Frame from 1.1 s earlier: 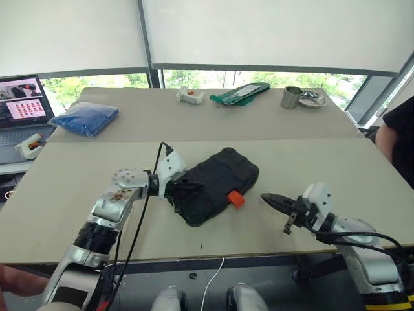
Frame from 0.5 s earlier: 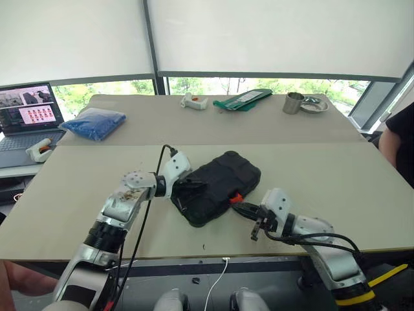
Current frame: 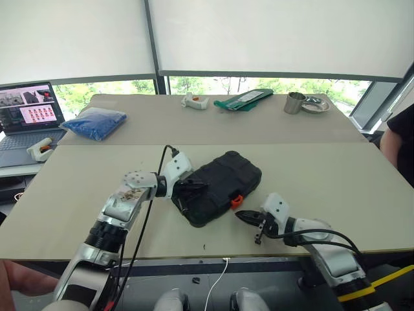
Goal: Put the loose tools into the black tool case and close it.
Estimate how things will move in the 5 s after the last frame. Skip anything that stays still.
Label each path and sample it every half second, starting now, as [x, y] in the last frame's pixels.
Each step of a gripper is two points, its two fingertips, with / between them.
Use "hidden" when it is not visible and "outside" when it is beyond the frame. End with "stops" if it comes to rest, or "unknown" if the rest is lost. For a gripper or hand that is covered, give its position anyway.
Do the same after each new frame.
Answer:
black tool case with orange latch: [216, 188] [215, 187] [217, 186] [217, 187] [214, 188] [212, 188] [209, 188] [209, 188] [211, 190] [209, 190] [202, 189]
left gripper: [210, 184]/[208, 186] [210, 185]/[209, 187] [212, 184]/[211, 186] [215, 185]/[214, 187] [218, 186]/[217, 188] [217, 186]/[216, 188] [216, 186]/[215, 188] [216, 187]/[215, 189] [218, 189]/[217, 190] [217, 188]/[215, 190] [211, 187]/[210, 189]
right gripper: [235, 213]/[235, 214] [239, 203]/[239, 205] [239, 202]/[239, 204] [239, 204]/[239, 206] [239, 204]/[239, 206] [236, 203]/[236, 205] [232, 204]/[232, 206] [231, 206]/[231, 208] [233, 209]/[233, 211] [232, 205]/[232, 207] [226, 202]/[226, 204]

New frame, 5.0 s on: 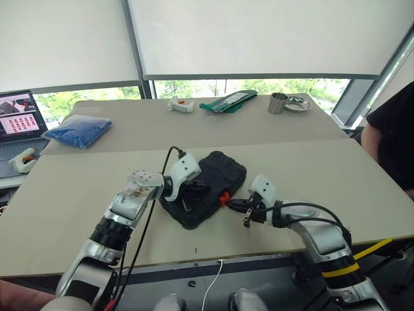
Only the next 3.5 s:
black tool case with orange latch: [202, 189] [195, 188] [198, 188] [199, 190] [198, 191] [193, 190] [198, 192] [197, 191]
left gripper: [211, 187]/[210, 189] [211, 187]/[210, 189] [214, 188]/[213, 190] [216, 189]/[214, 191] [216, 190]/[215, 191] [212, 188]/[210, 190] [215, 189]/[214, 191] [154, 172]/[166, 195]
right gripper: [226, 202]/[226, 204] [219, 200]/[219, 201] [219, 203]/[219, 205] [221, 205]/[221, 207] [220, 206]/[220, 208] [213, 205]/[213, 207] [219, 207]/[219, 209] [270, 191]/[263, 212]

